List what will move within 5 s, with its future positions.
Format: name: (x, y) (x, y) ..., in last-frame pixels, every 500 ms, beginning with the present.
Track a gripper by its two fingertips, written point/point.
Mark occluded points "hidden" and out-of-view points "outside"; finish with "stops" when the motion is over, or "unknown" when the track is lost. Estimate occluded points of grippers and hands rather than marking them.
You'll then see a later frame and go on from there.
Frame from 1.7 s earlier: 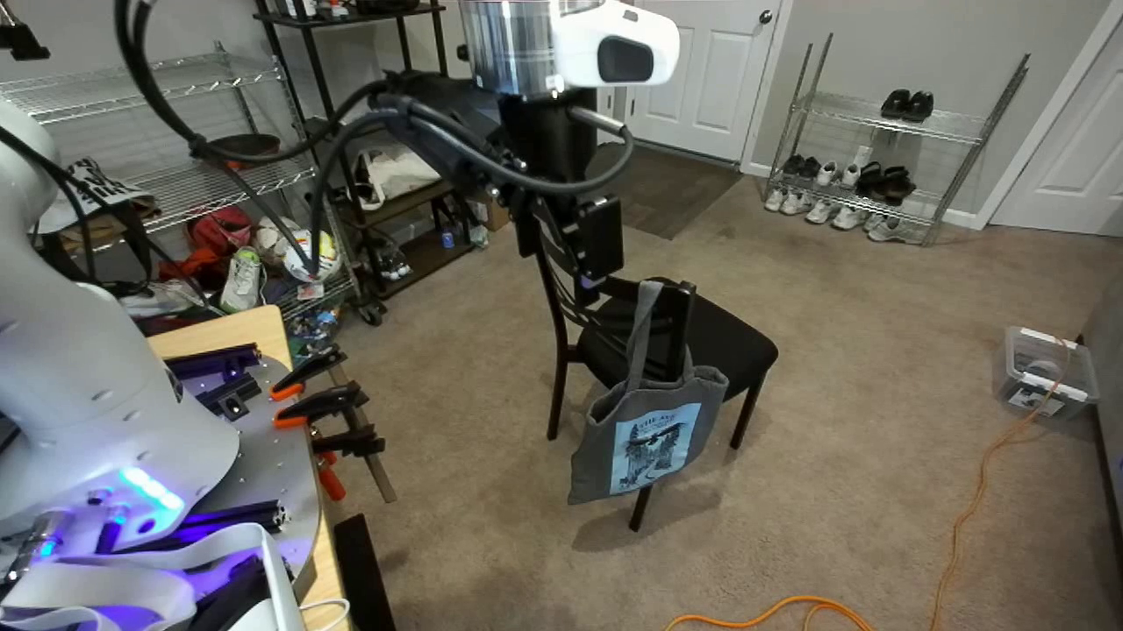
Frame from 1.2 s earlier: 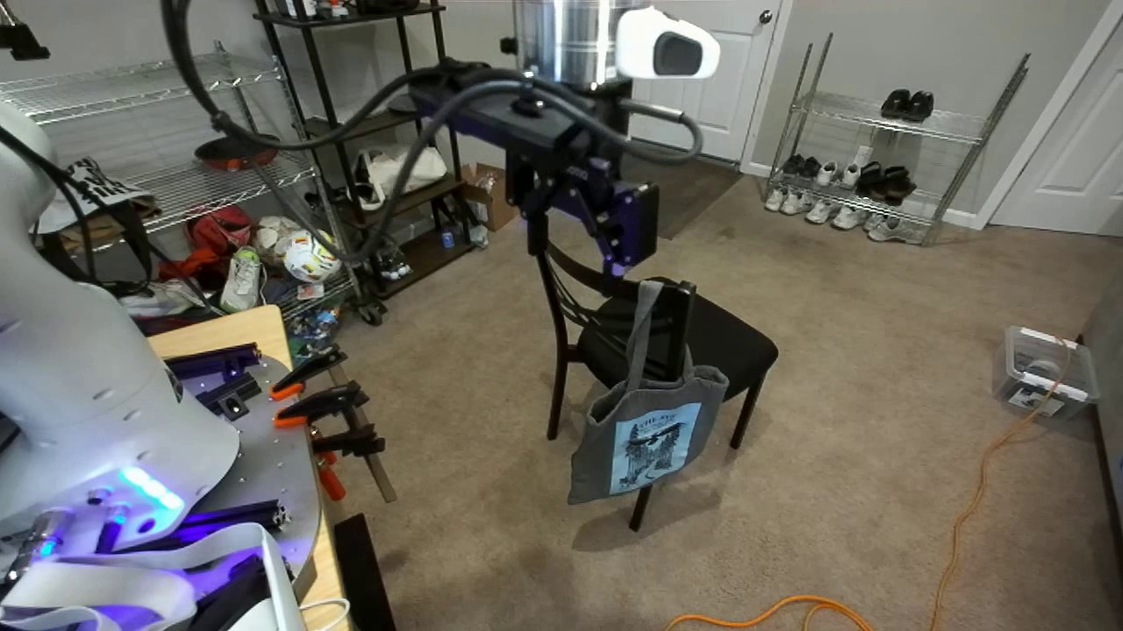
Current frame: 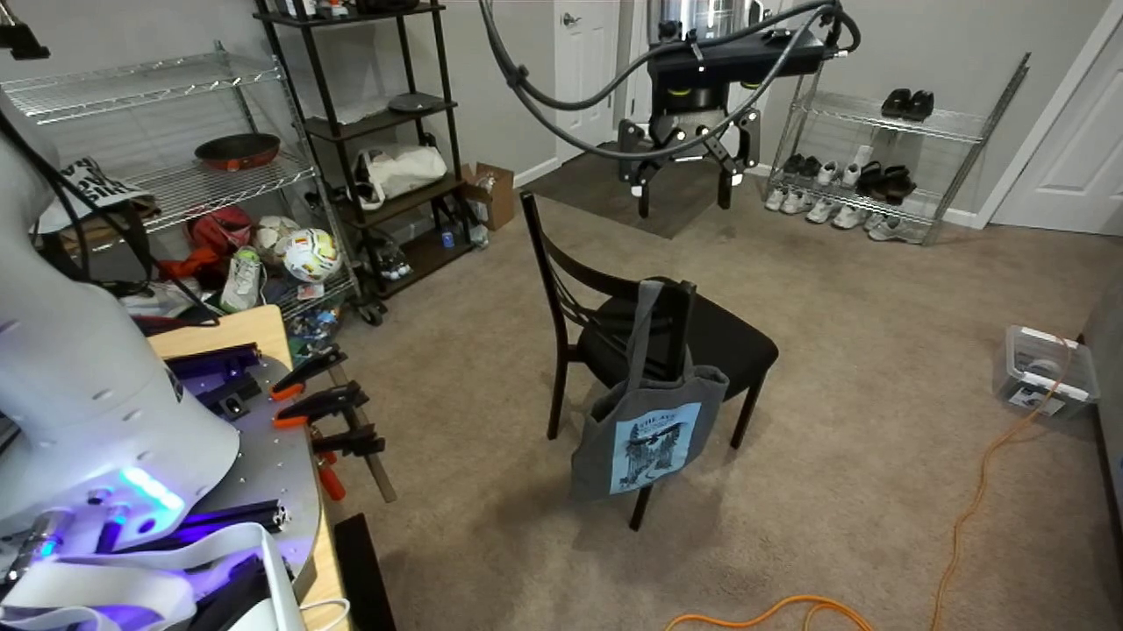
gripper: (720, 209)/(647, 217) (720, 206)/(647, 215) (714, 205)/(644, 214) (717, 199)/(662, 213) (680, 216)/(643, 233) (662, 231)/(626, 243) (662, 231)/(626, 243) (657, 245)/(622, 257) (661, 281)/(626, 292) (670, 282)/(640, 295) (674, 281)/(648, 303)

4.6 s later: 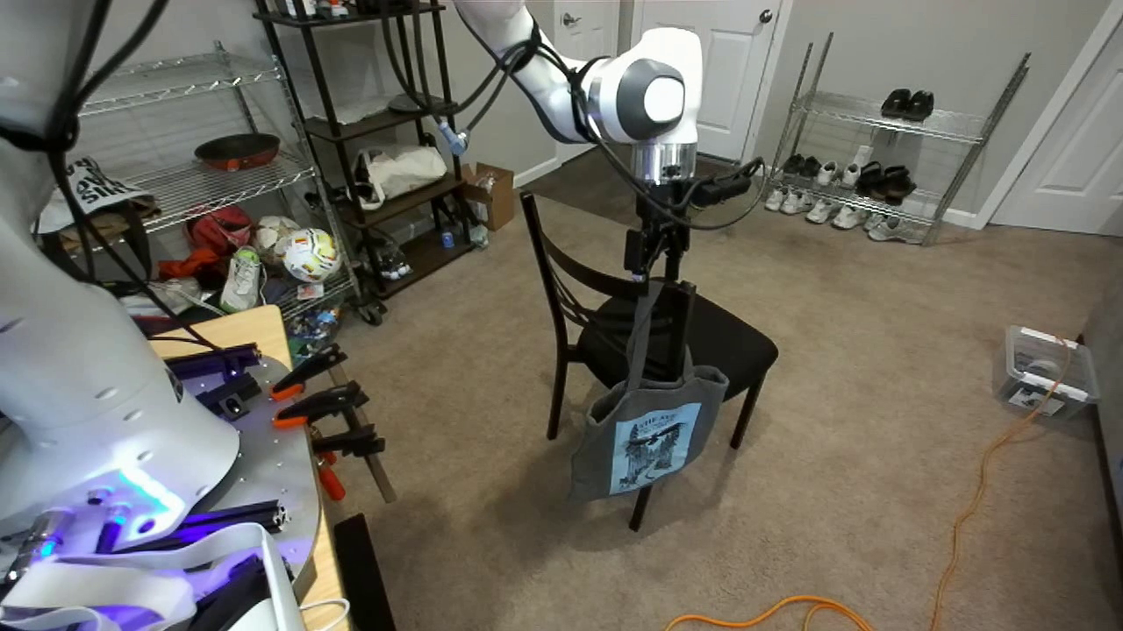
gripper: (671, 281)/(643, 296) (674, 282)/(648, 305) (670, 283)/(642, 308) (669, 282)/(645, 304) (660, 292)/(649, 301) (664, 273)/(651, 284) (664, 261)/(662, 262) (663, 261)/(645, 275) (659, 269)/(625, 291) stops

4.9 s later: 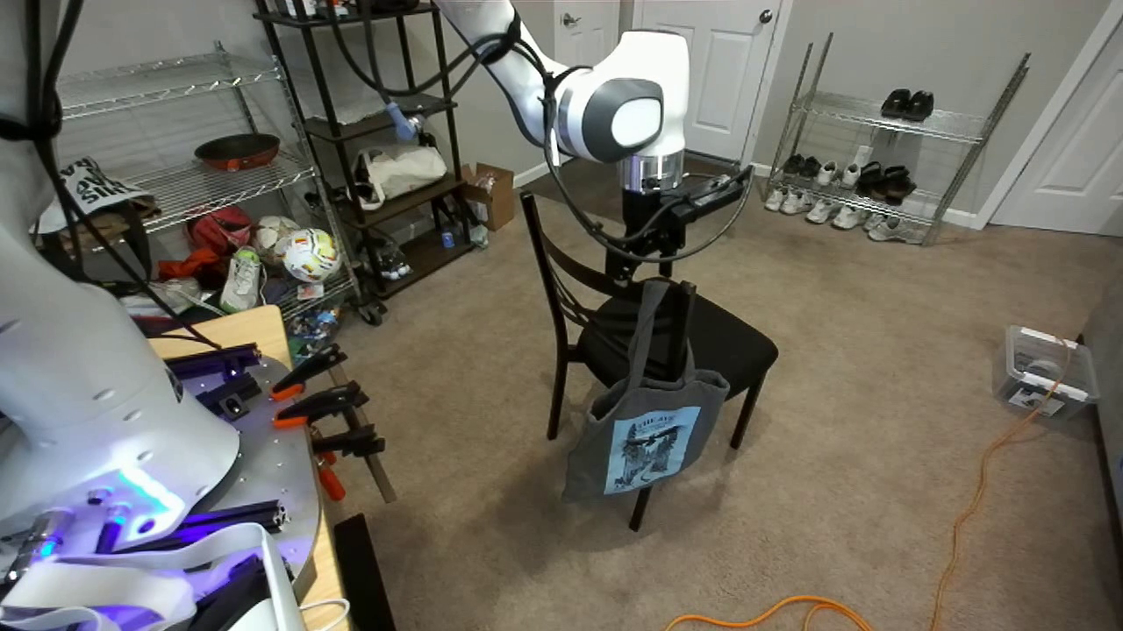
gripper: (664, 278)/(627, 297) (663, 288)/(630, 305) (662, 287)/(646, 297) (660, 287)/(651, 291) (660, 285)/(652, 290) (677, 245)/(668, 251) (679, 238)/(655, 253) (670, 264)/(631, 284) (663, 283)/(625, 302) stops

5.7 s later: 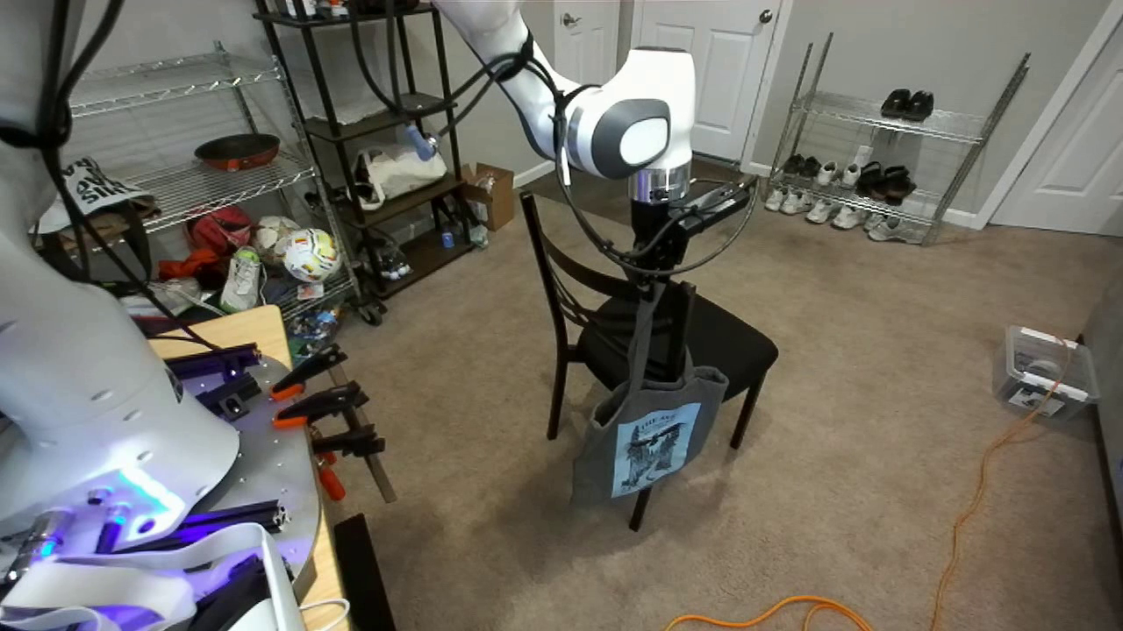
gripper: (663, 292)/(647, 301) (661, 291)/(653, 296) (669, 269)/(661, 274) (680, 239)/(665, 249) (670, 256)/(637, 277) (663, 277)/(627, 298) (661, 290)/(638, 303) (659, 287)/(650, 292) (658, 283)/(650, 289) (671, 232)/(670, 232) (672, 234)/(660, 242)

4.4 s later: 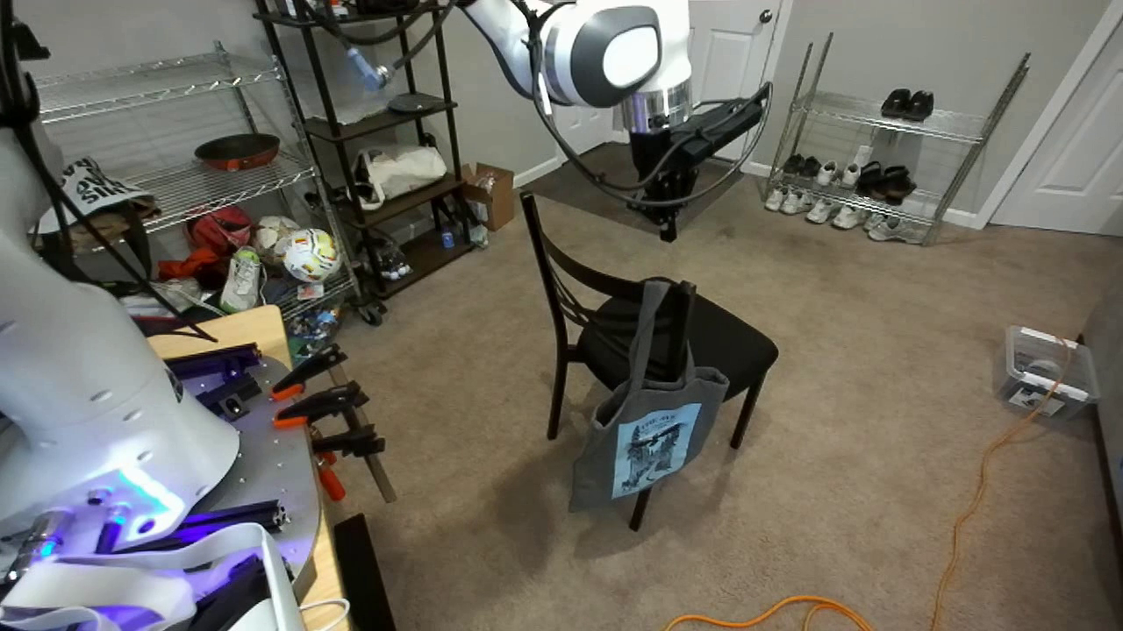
gripper: (668, 242)/(668, 242) (674, 228)/(665, 234) (662, 265)/(634, 282) (664, 273)/(627, 295) (661, 288)/(631, 306) (660, 287)/(647, 295) (658, 287)/(651, 292) (660, 280)/(653, 285) (678, 240)/(671, 245) (673, 250)/(656, 264) (665, 270)/(633, 292)

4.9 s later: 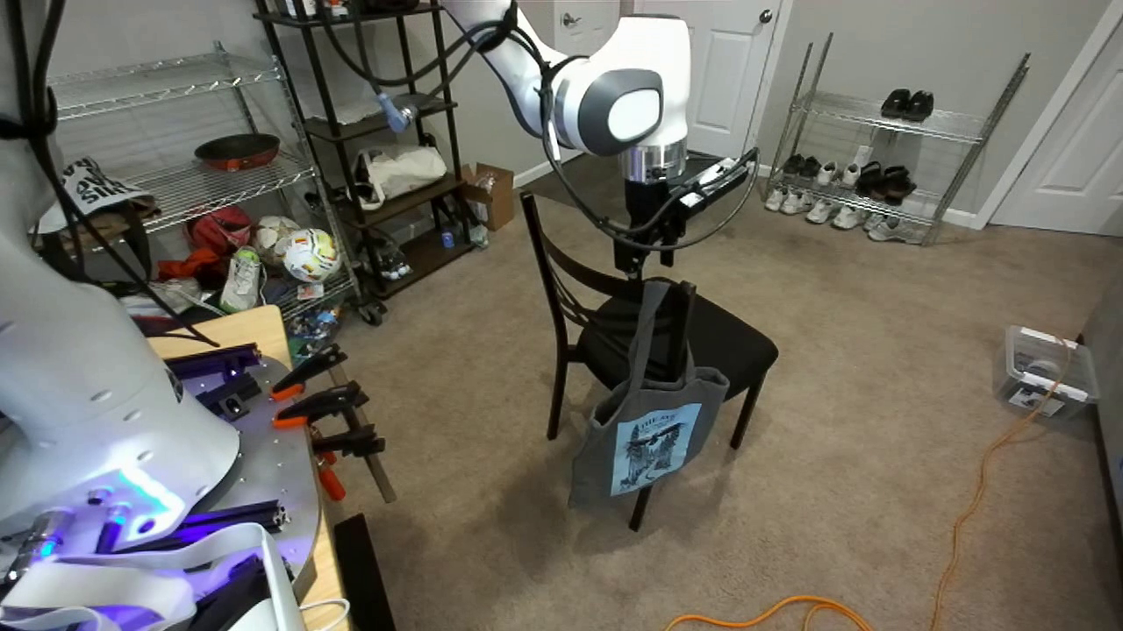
gray tote bag with blue print: (649, 415) (649, 415) (649, 415) (651, 411) (653, 407) (662, 424) (673, 445) (609, 471) (569, 403) (566, 412) (554, 403)
gripper: (666, 267)/(637, 287) (663, 279)/(633, 300) (660, 285)/(646, 295) (659, 283)/(656, 285) (666, 272)/(664, 274) (679, 259)/(677, 261) (703, 302)/(700, 303) (622, 317)/(619, 318) (582, 297)/(580, 297) (575, 292)/(574, 292) (546, 268)/(545, 269)

